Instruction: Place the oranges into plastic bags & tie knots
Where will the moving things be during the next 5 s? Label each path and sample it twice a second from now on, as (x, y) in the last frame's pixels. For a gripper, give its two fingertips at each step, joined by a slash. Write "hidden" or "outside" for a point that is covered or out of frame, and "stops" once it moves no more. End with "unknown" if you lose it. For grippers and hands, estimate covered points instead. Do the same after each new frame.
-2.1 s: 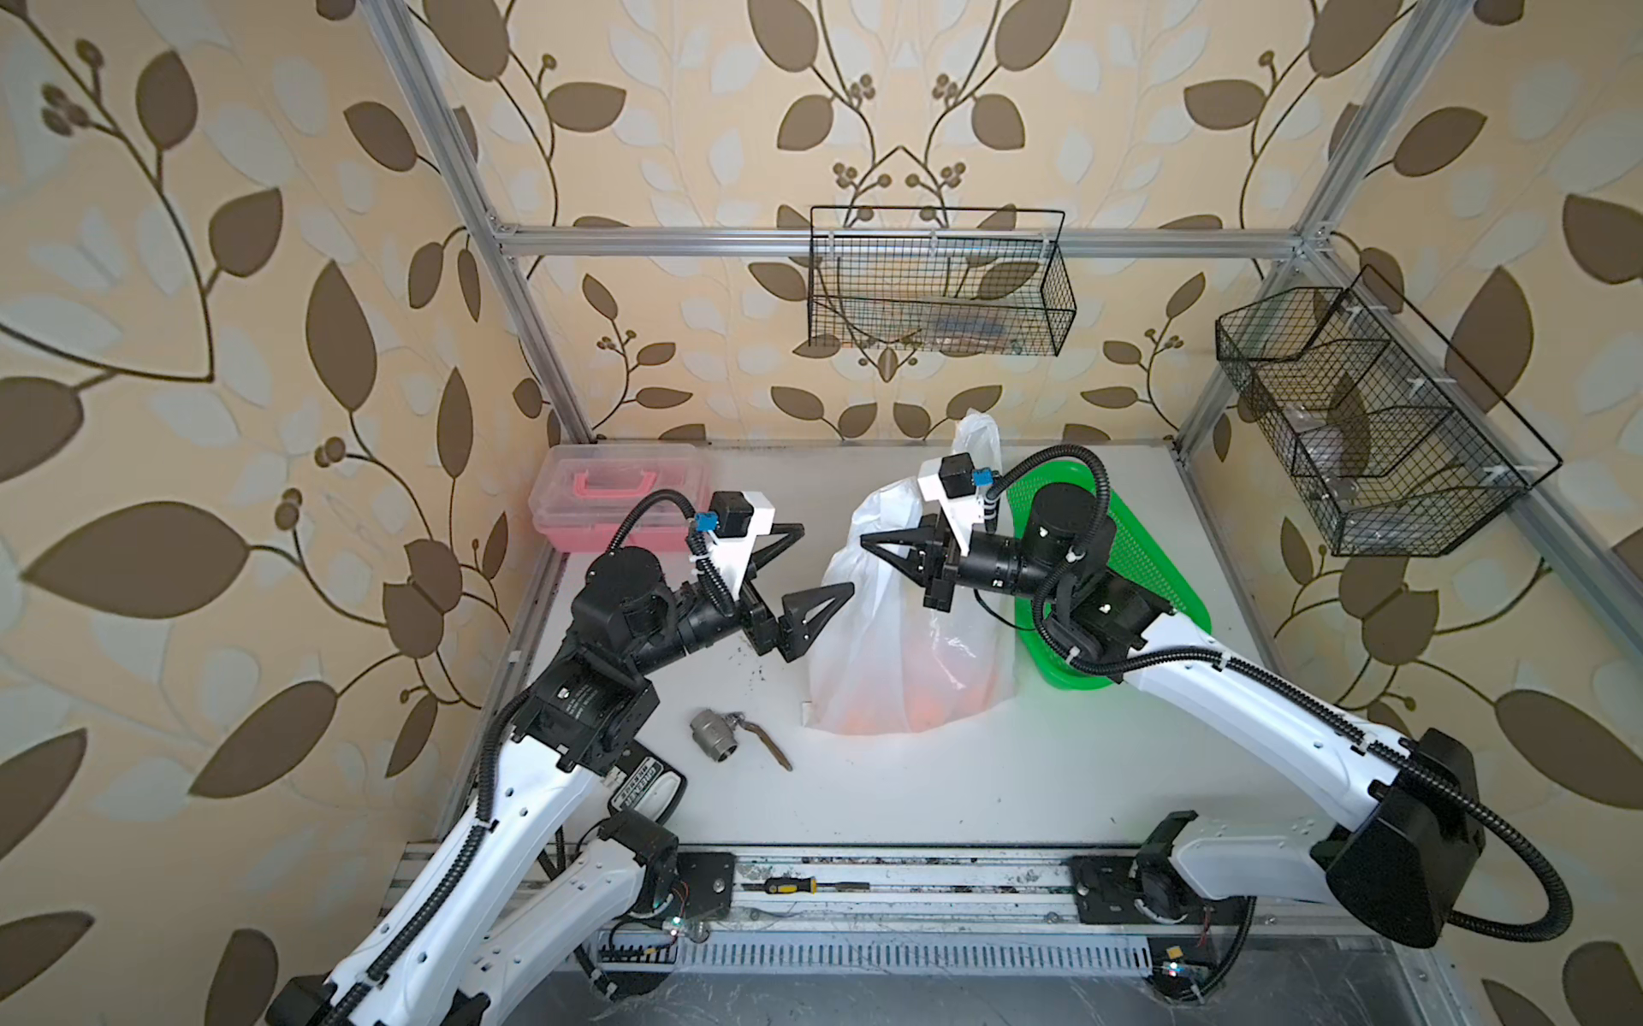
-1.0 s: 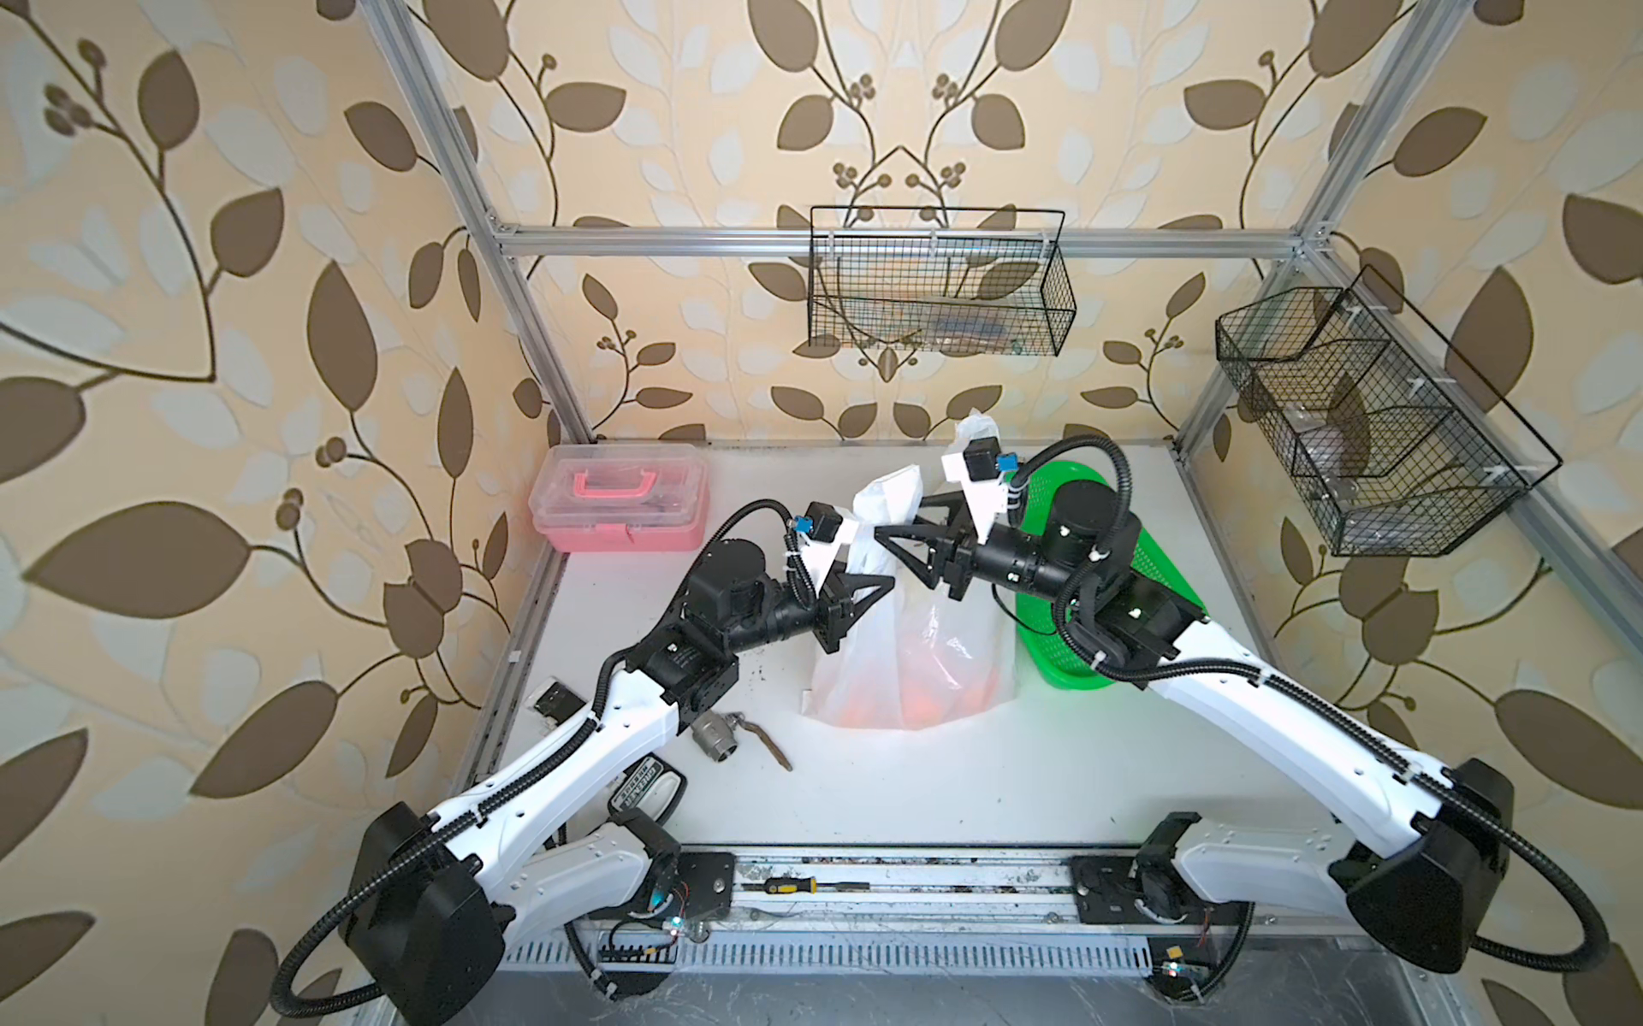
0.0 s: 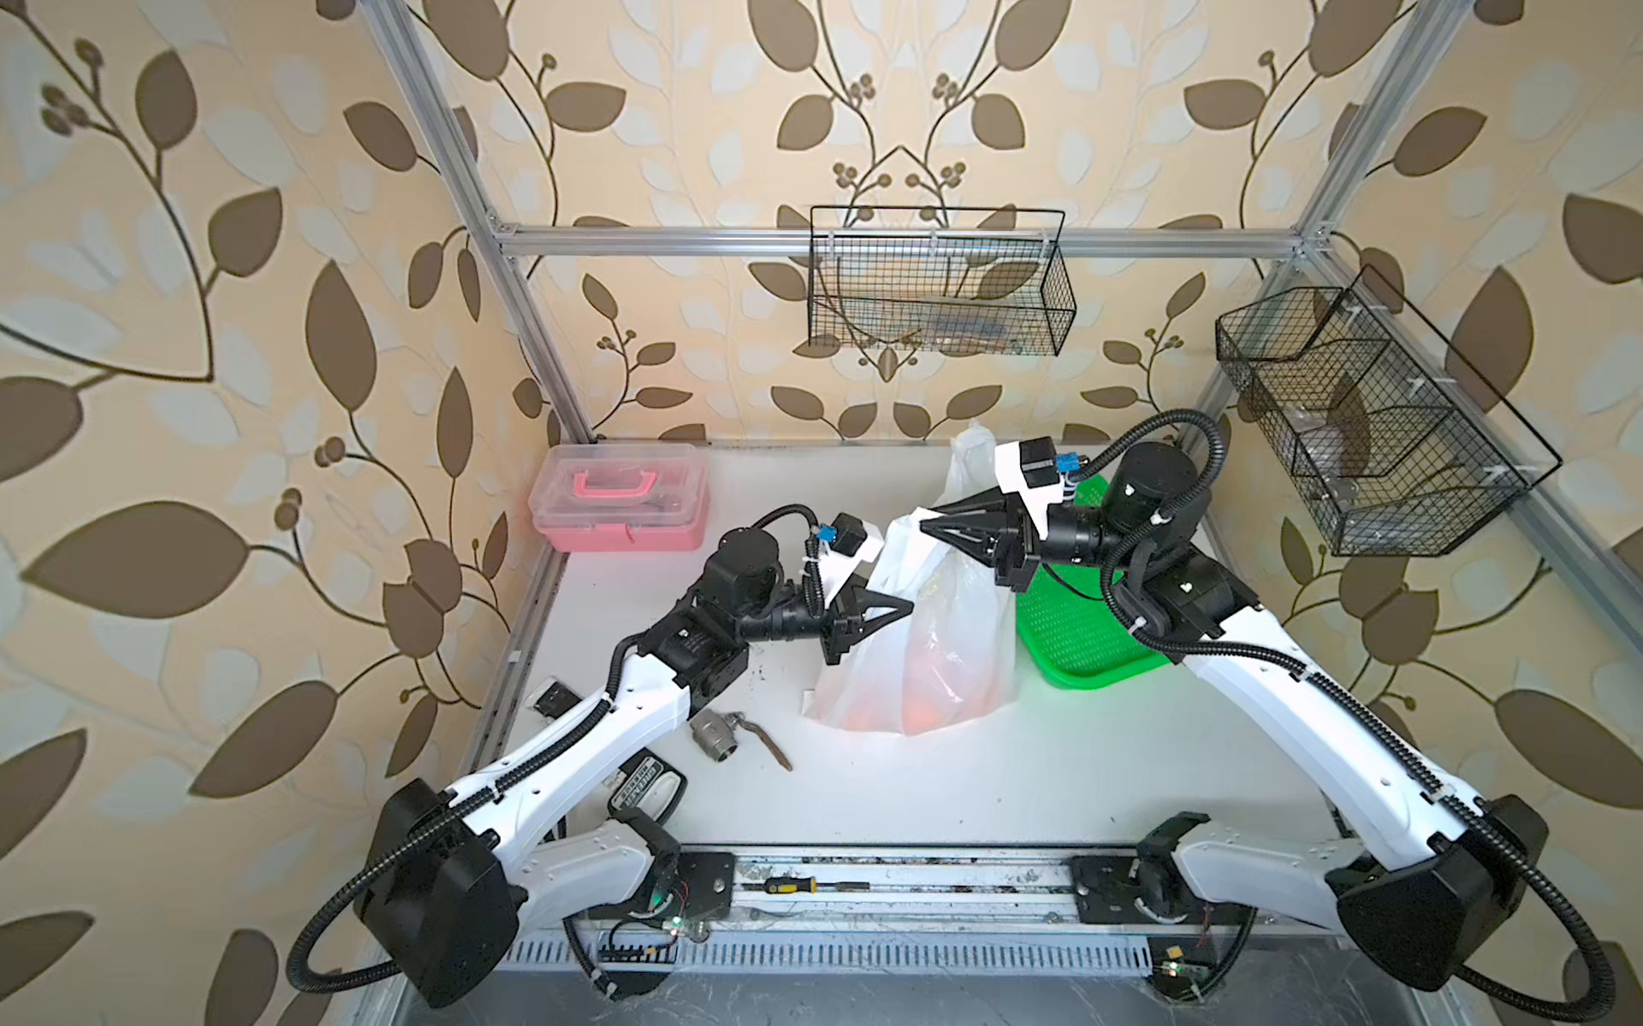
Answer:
robot's left gripper: (911, 605)/(912, 606) (877, 591)/(903, 629) (876, 496)/(914, 562) (914, 545)/(916, 547) (901, 581)/(903, 584) (888, 582)/(889, 583) (888, 582)/(889, 583) (884, 580)/(885, 581) (845, 553)/(875, 582) (809, 476)/(850, 542) (905, 423)/(944, 445)
robot's right gripper: (922, 525)/(922, 517) (932, 494)/(932, 492) (914, 503)/(915, 501) (911, 487)/(911, 485) (915, 468)/(916, 467) (1002, 450)/(1051, 410) (963, 478)/(1009, 454) (961, 453)/(968, 449) (1001, 460)/(1002, 459) (1010, 524)/(1011, 523) (1017, 537)/(1018, 536)

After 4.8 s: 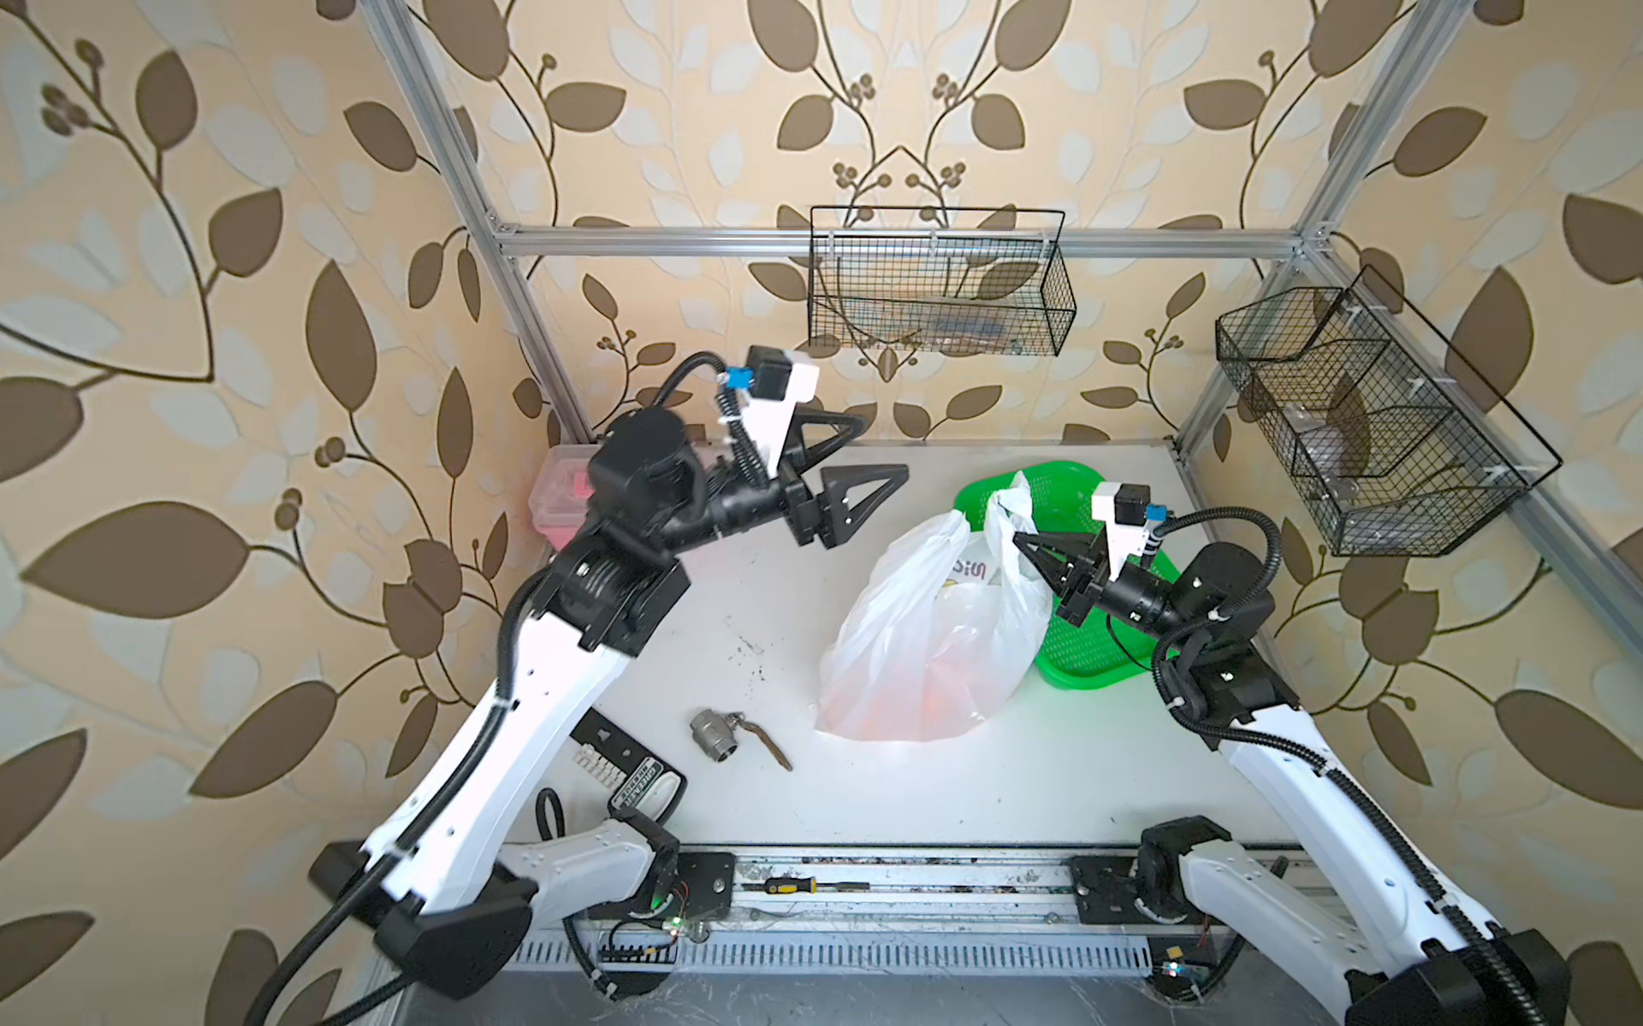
white plastic bag of oranges: (937, 631) (937, 631) (937, 631) (933, 630) (923, 627) (913, 624) (903, 623) (907, 621) (912, 624) stops
robot's left gripper: (865, 423)/(904, 469) (945, 466)/(986, 479) (985, 487)/(1010, 495) (1002, 494)/(1003, 495) (978, 456)/(979, 457) (972, 462)/(973, 462) (968, 456)/(969, 456) (891, 458)/(939, 486) (801, 582)/(853, 635) (868, 584)/(902, 634) (888, 604)/(889, 605)
robot's right gripper: (1016, 536)/(1017, 535) (1017, 538)/(1018, 536) (1017, 538)/(1018, 536) (1016, 538)/(1017, 536) (1023, 547)/(1069, 494) (949, 503)/(980, 444) (941, 517)/(943, 512) (959, 529)/(960, 528) (974, 529)/(975, 527) (976, 534)/(976, 532) (983, 568)/(983, 566)

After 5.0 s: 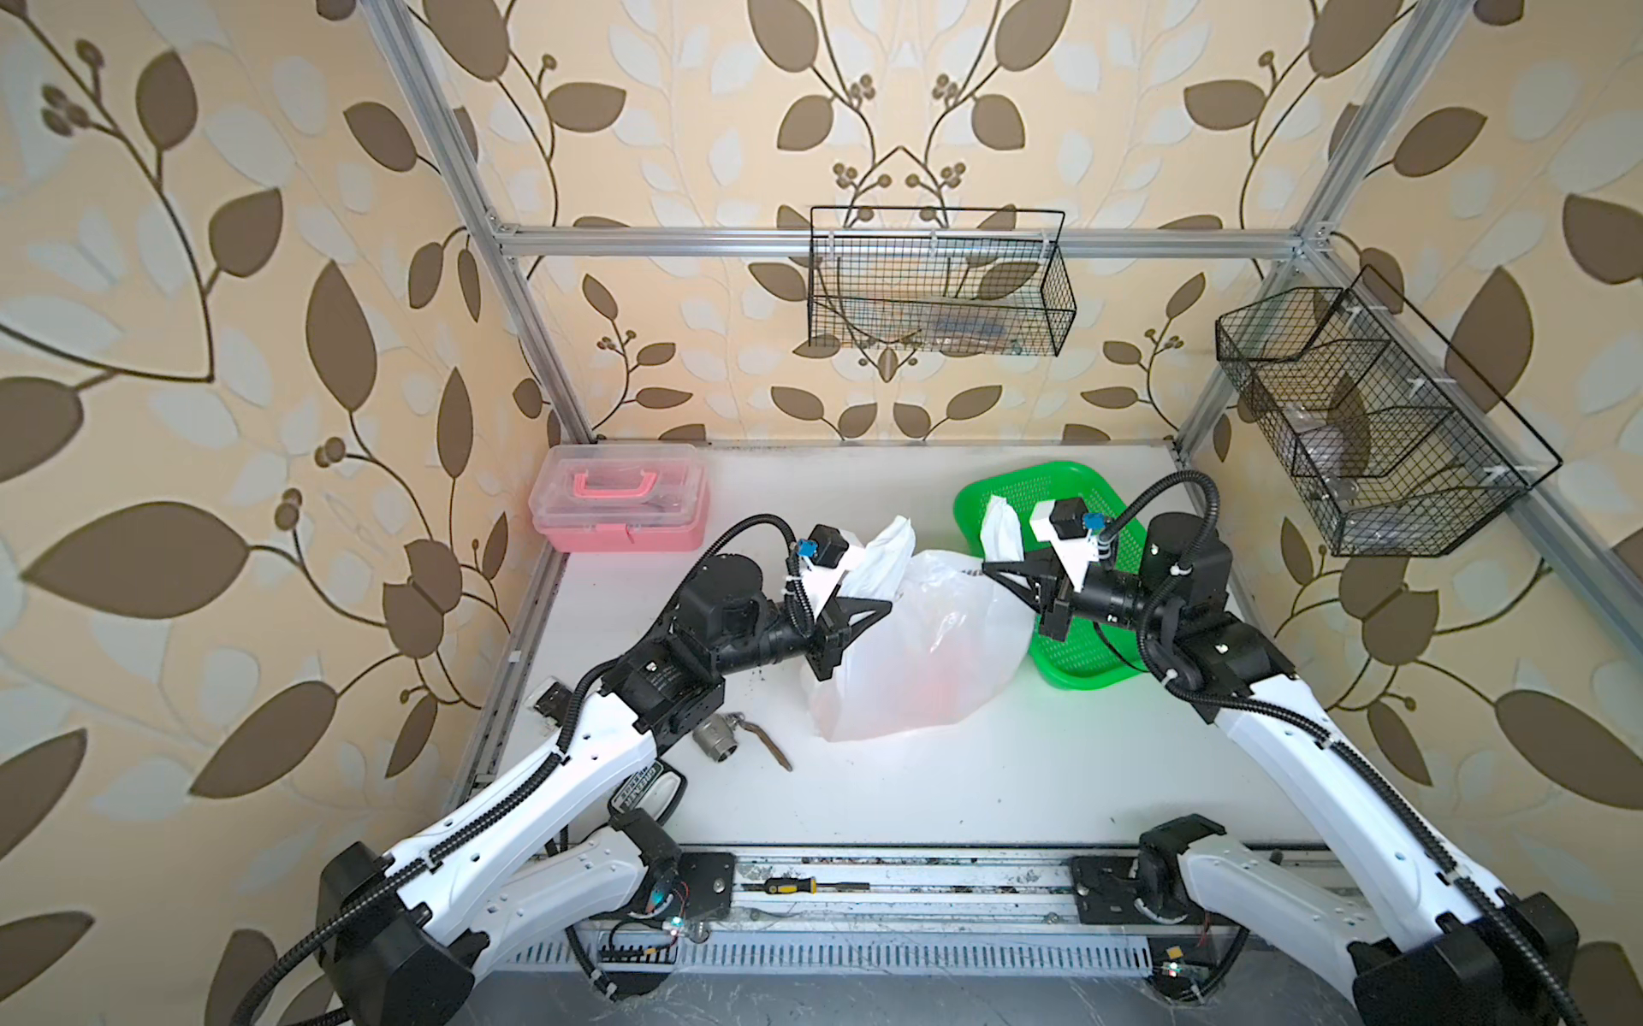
robot's left gripper: (888, 604)/(889, 605) (897, 625)/(897, 626) (909, 637)/(909, 638) (917, 639)/(918, 640) (919, 641)/(919, 642) (918, 638)/(919, 646) (887, 596)/(905, 658) (920, 592)/(927, 621) (923, 606)/(923, 607) stops
robot's right gripper: (983, 568)/(983, 566) (944, 659)/(944, 657) (931, 660)/(929, 644) (948, 651)/(948, 607) (941, 641)/(943, 588) (930, 618)/(930, 612) (931, 618)/(931, 616) (931, 619)/(931, 617) (969, 621)/(973, 581) (987, 512)/(1001, 475) (945, 576)/(944, 525)

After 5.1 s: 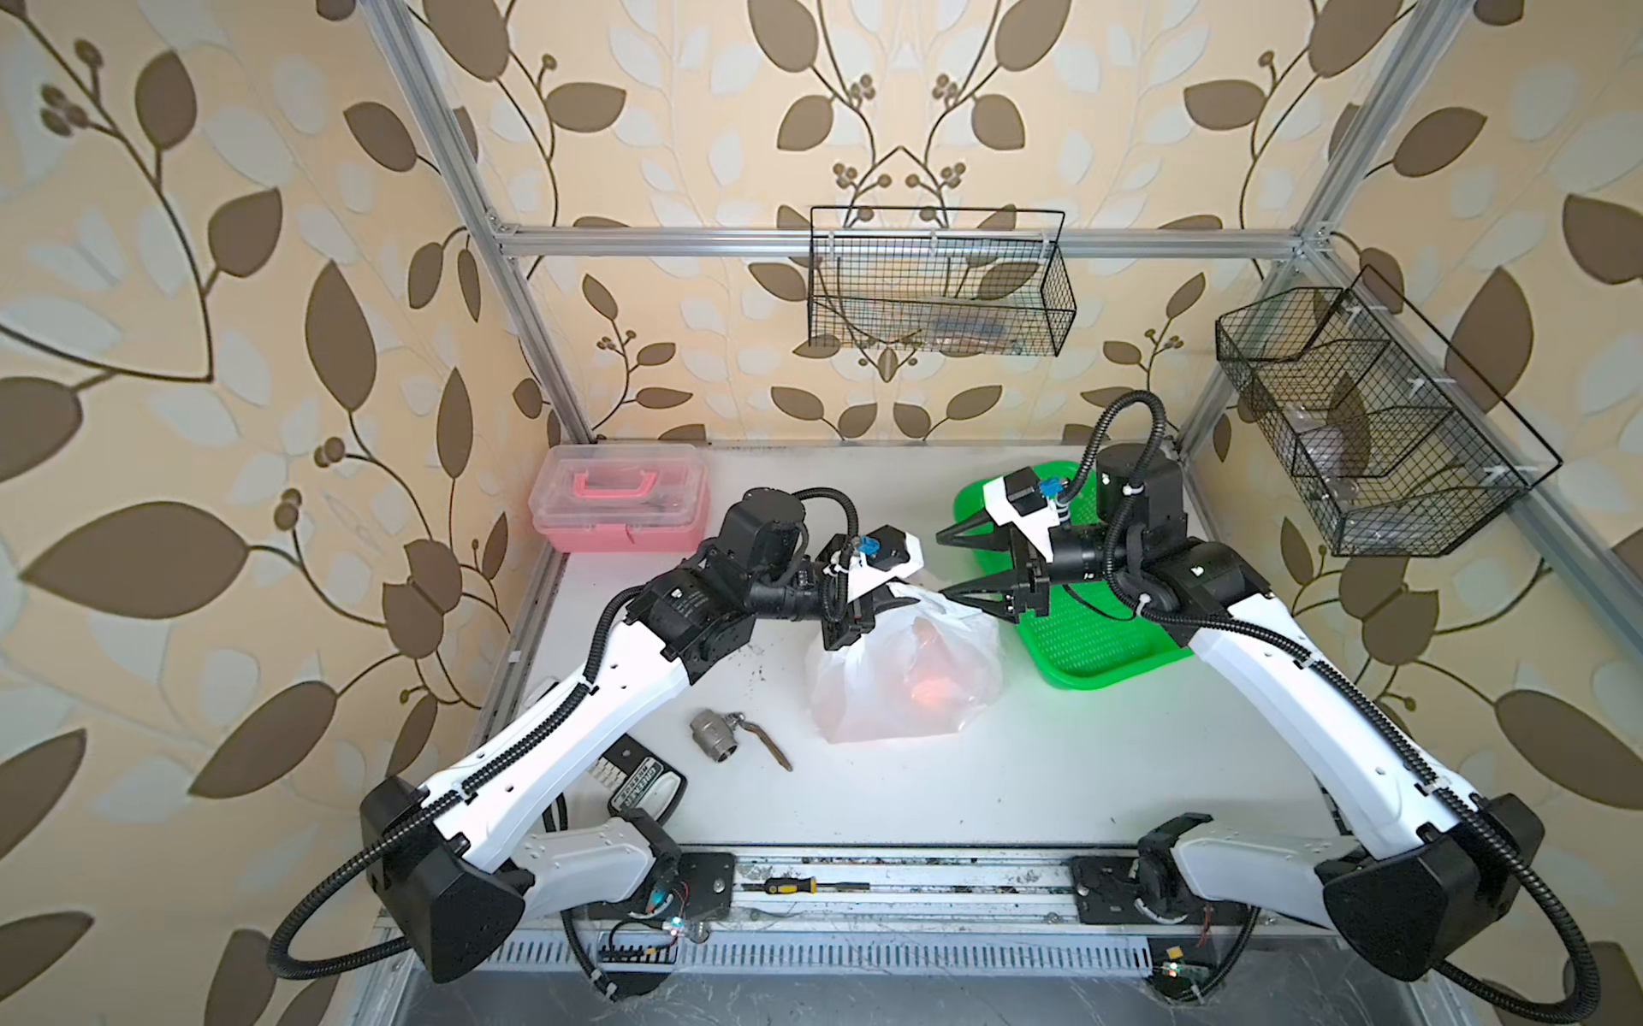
robot's left gripper: (918, 596)/(919, 597) (928, 615)/(928, 617) (930, 628)/(930, 629) (931, 617)/(931, 618) (934, 616)/(934, 617) (936, 616)/(935, 617) (911, 594)/(911, 628) (892, 599)/(905, 656) (907, 576)/(923, 632) (911, 581)/(919, 631) (924, 609)/(924, 612)
robot's right gripper: (941, 592)/(938, 540) (929, 625)/(925, 585) (927, 642)/(923, 601) (930, 650)/(926, 608) (931, 652)/(929, 615) (923, 643)/(923, 638) (932, 624)/(932, 622) stops

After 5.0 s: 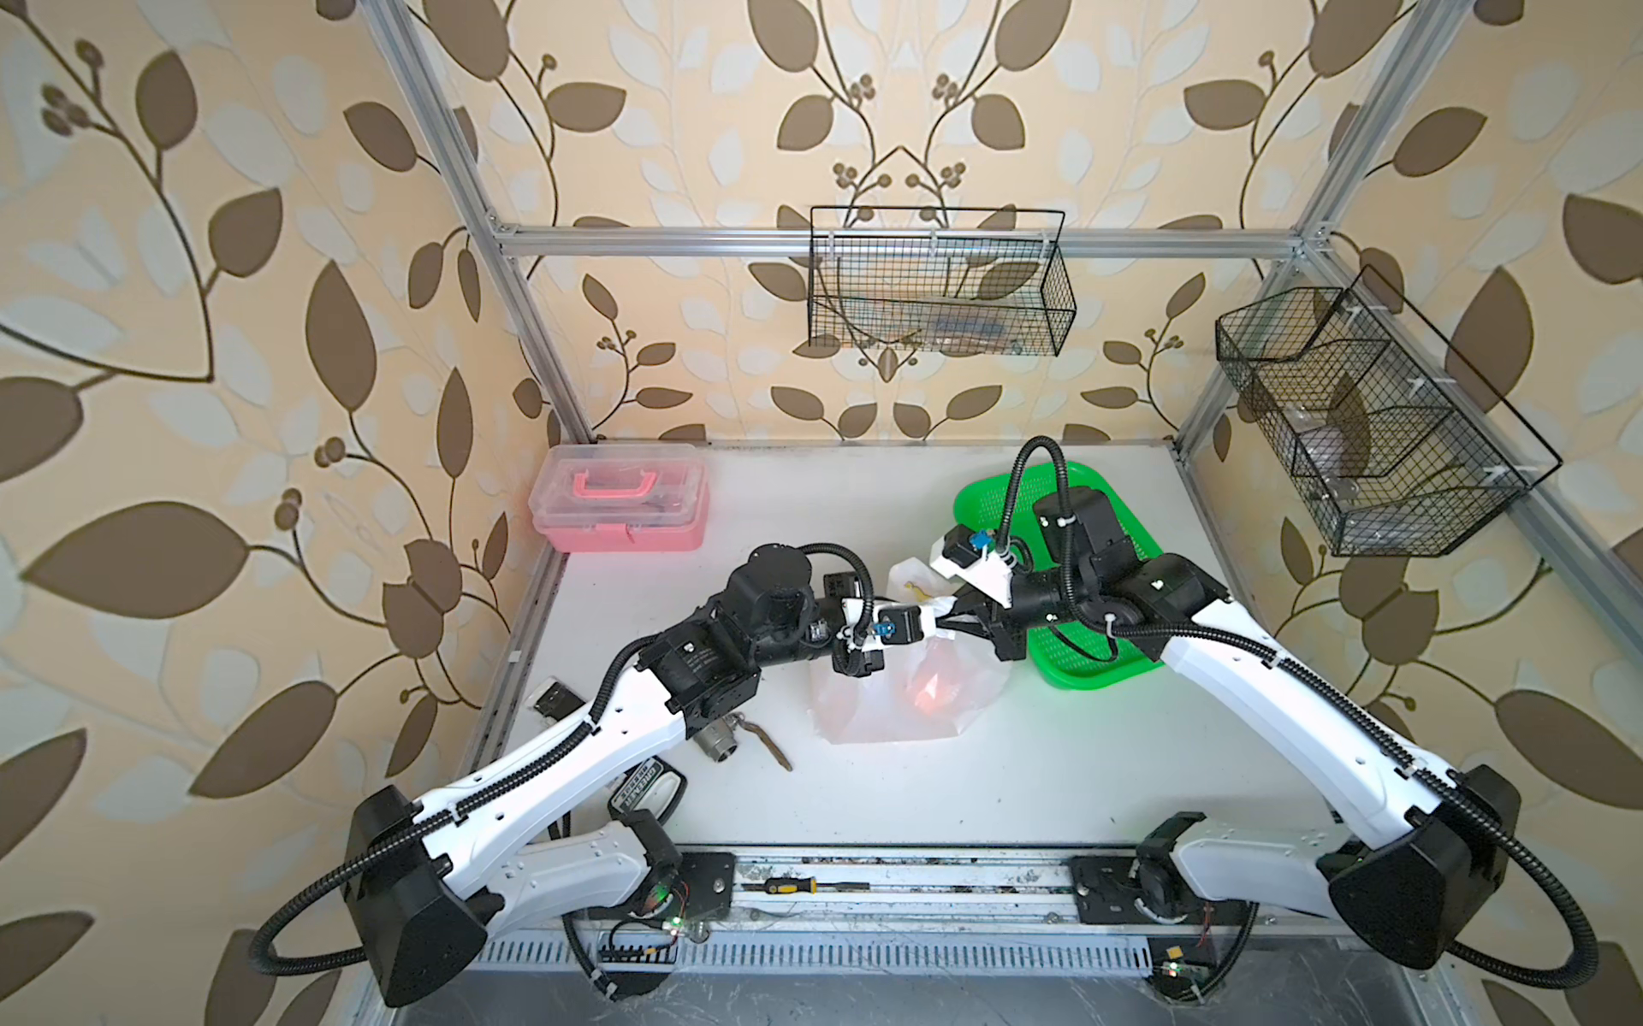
robot's left gripper: (924, 609)/(924, 612) (923, 608)/(923, 610) (921, 601)/(921, 602) (897, 560)/(918, 618) (893, 578)/(909, 611) (902, 599)/(903, 600) (910, 612)/(910, 613) (901, 621)/(913, 647) (832, 547)/(865, 590) (888, 496)/(906, 530) (914, 507)/(921, 549)
robot's right gripper: (930, 621)/(931, 619) (935, 633)/(944, 595) (928, 602)/(929, 600) (936, 590)/(937, 588) stops

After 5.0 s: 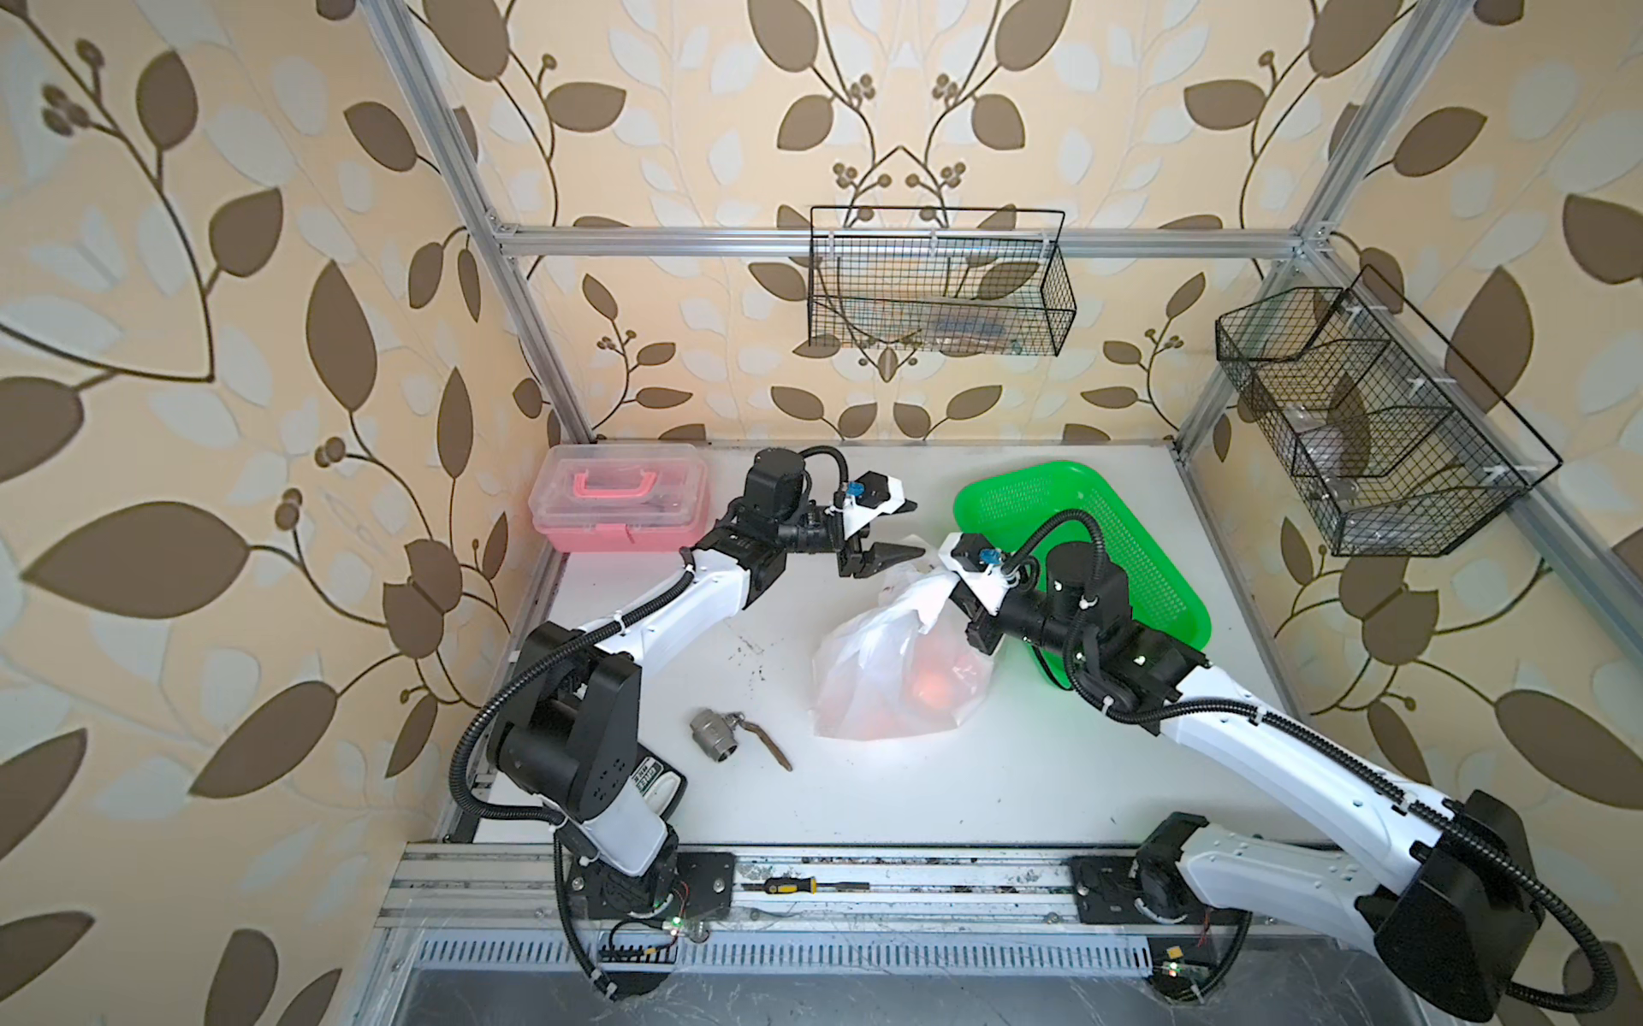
robot's left gripper: (914, 507)/(921, 549) (917, 535)/(919, 574) (929, 547)/(929, 581) (929, 551)/(928, 590) (931, 554)/(931, 588) (934, 567)/(934, 568) (925, 560)/(926, 561) stops
robot's right gripper: (929, 579)/(930, 577) (933, 578)/(934, 576) (933, 577)/(934, 575) (939, 571)/(941, 569) (939, 570)/(940, 568) (938, 570)/(939, 569) (936, 575)/(954, 553) (971, 609)/(996, 583) (911, 623)/(933, 609) (907, 598)/(923, 590) (910, 598)/(920, 594)

